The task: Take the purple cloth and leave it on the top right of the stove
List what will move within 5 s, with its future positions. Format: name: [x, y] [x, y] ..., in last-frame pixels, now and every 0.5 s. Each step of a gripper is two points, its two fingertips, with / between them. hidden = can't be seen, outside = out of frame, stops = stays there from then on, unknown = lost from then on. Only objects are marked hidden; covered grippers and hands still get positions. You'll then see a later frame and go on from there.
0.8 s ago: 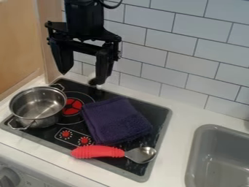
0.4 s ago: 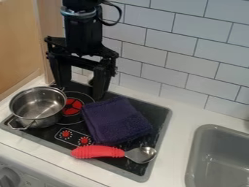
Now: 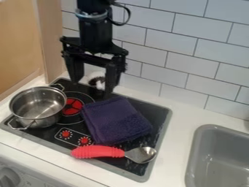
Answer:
purple cloth: [116, 121] [116, 121] [116, 121] [116, 121] [116, 121] [130, 118] [145, 116] [161, 115] [166, 116] [168, 117] [170, 118]
black robot gripper: [75, 84]/[107, 96] [87, 97]/[117, 110] [98, 110]/[126, 124] [102, 118]/[130, 132] [103, 121]/[130, 135] [116, 117]/[143, 130] [132, 115]/[159, 128] [149, 113]/[176, 127] [154, 111]/[182, 123] [157, 108]/[185, 119] [159, 107]/[187, 117]

